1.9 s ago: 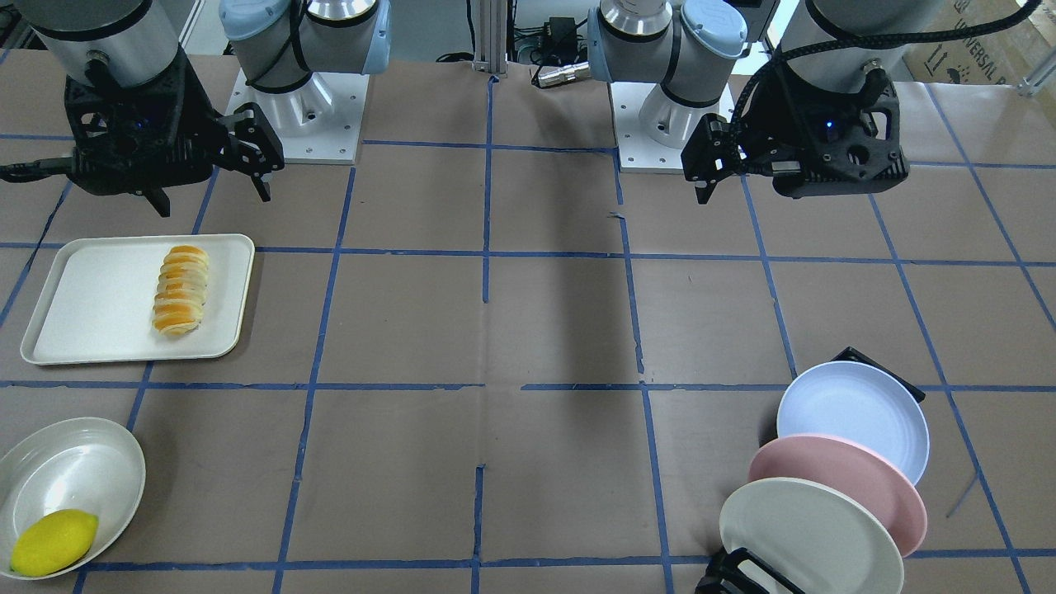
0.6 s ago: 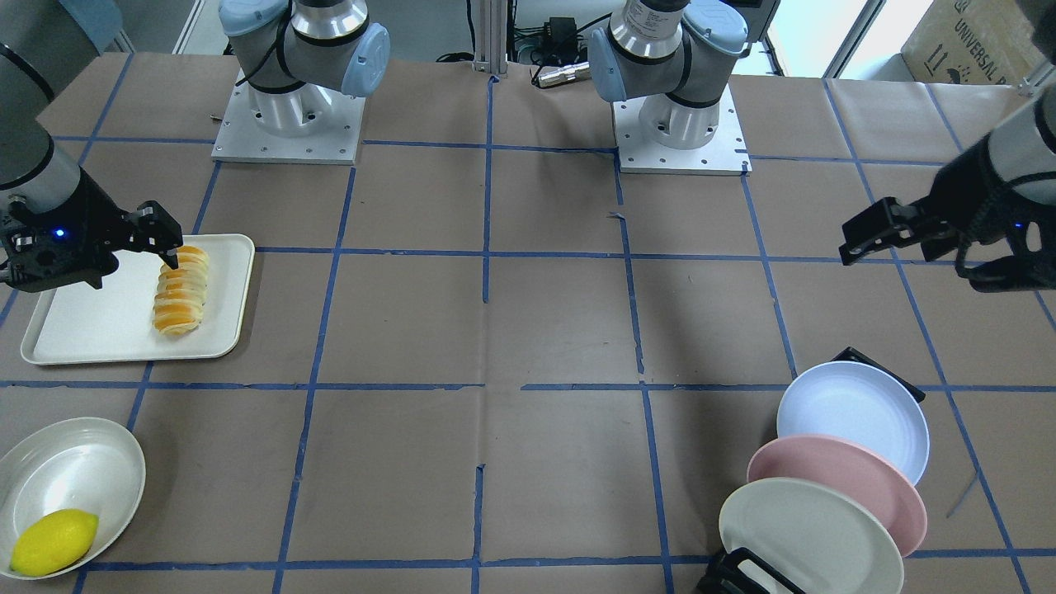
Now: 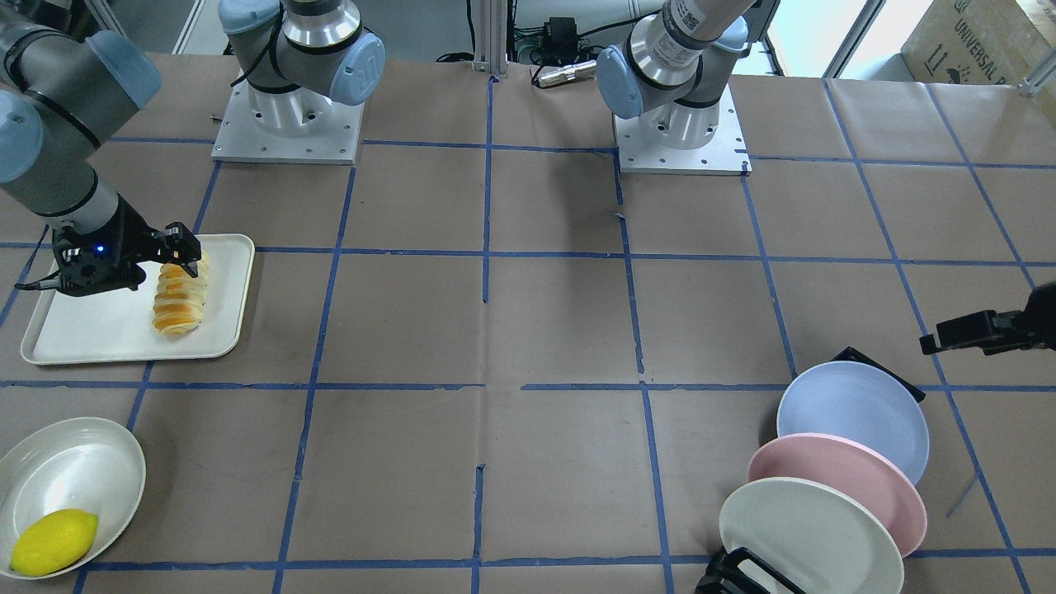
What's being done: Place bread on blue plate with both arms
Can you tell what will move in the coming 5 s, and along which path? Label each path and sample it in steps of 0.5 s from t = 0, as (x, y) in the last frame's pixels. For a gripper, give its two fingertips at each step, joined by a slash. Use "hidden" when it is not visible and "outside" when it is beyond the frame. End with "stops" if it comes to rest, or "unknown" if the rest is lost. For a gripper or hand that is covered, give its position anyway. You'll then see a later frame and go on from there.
striped bread roll: (182, 289) (182, 289) (182, 289) (181, 289) (181, 289) (180, 289) (196, 273) (228, 240) (259, 208) (265, 206) (271, 204)
blue plate: (853, 426) (853, 426) (853, 426) (851, 406) (846, 368) (842, 329) (797, 307) (710, 301) (625, 295) (603, 303) (580, 311)
robot's left gripper: (979, 348)/(923, 347) (961, 418)/(912, 416) (933, 438)/(891, 434) (911, 440)/(902, 439) (924, 427)/(921, 427) (923, 358)/(919, 357) (876, 307)/(872, 306) (781, 299)/(777, 298) (693, 313)/(689, 312) (631, 333)/(627, 332) (621, 336)/(617, 335)
robot's right gripper: (195, 276)/(139, 288) (194, 294)/(141, 303) (196, 291)/(144, 299) (203, 284)/(153, 290) (212, 285)/(166, 292) (201, 294)/(166, 299) (173, 295)/(167, 296) (169, 262)/(161, 263) (262, 207)/(253, 207) (290, 193)/(281, 192) (287, 194)/(278, 194)

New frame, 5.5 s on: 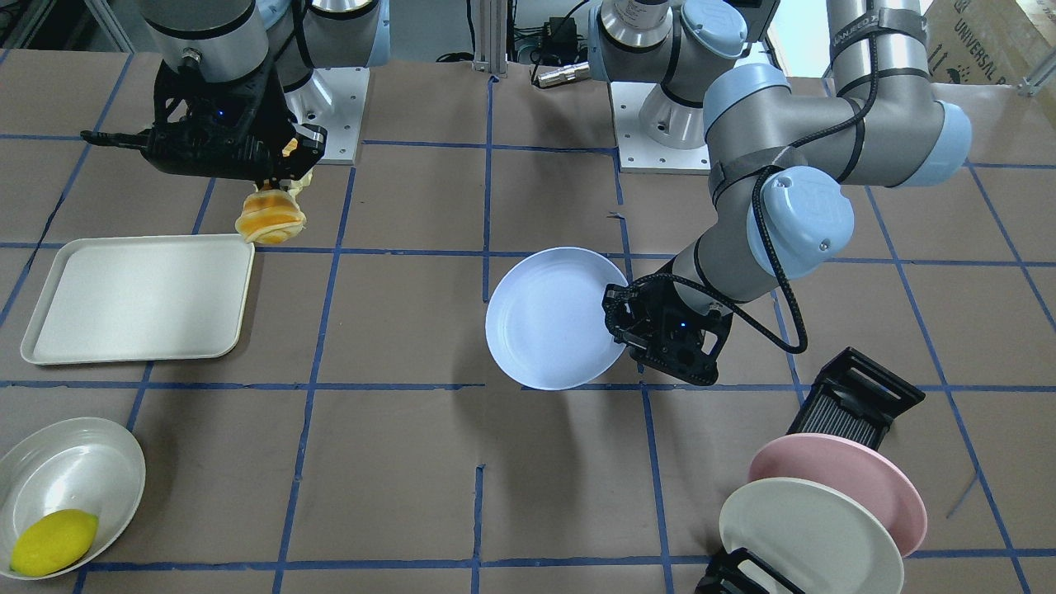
striped bread roll: (277, 201) (277, 201) (277, 201) (284, 209) (298, 223) (312, 238) (360, 281) (402, 324) (437, 362) (471, 400) (477, 401)
blue plate: (558, 318) (537, 334) (516, 350) (502, 362) (493, 370) (484, 378) stops
robot's left gripper: (622, 338)/(618, 336) (621, 335)/(617, 333) (595, 349)/(591, 347) (549, 393)/(546, 392) (550, 395)/(532, 387) (586, 383)/(533, 361) (638, 356)/(573, 337) (684, 296)/(612, 282) (707, 265)/(631, 257) (779, 206)/(700, 207) (764, 175)/(688, 173)
robot's right gripper: (281, 198)/(272, 197) (281, 198)/(272, 198) (280, 198)/(271, 198) (281, 199)/(272, 198) (282, 199)/(274, 199) (298, 219)/(290, 218) (392, 297)/(385, 297) (446, 348)/(438, 349) (462, 385)/(455, 386) (475, 403)/(468, 403) (495, 394)/(460, 398)

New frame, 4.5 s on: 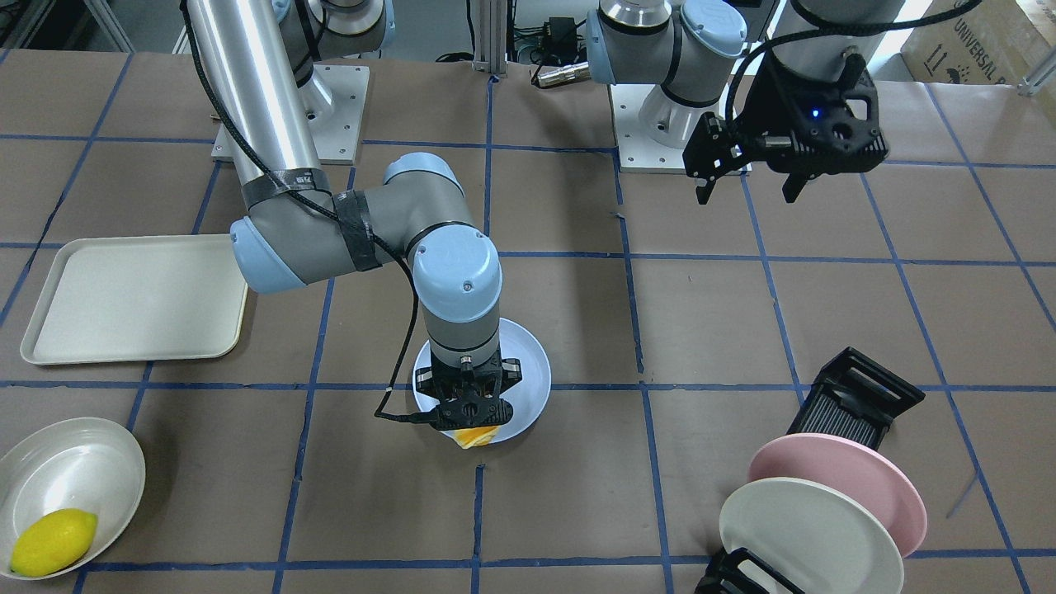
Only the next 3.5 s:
robot's left gripper: (780, 201)/(702, 201) (762, 174)/(687, 172) (759, 178)/(684, 176) (760, 179)/(686, 178) (764, 178)/(689, 179) (764, 179)/(689, 179) (764, 183)/(690, 185) (759, 183)/(682, 186)
robot's right gripper: (475, 403)/(468, 403) (498, 393)/(459, 397) (507, 374)/(442, 381) (434, 374)/(361, 374) (305, 354)/(227, 339) (298, 250)/(224, 233) (300, 227)/(220, 220) (298, 226)/(219, 219)

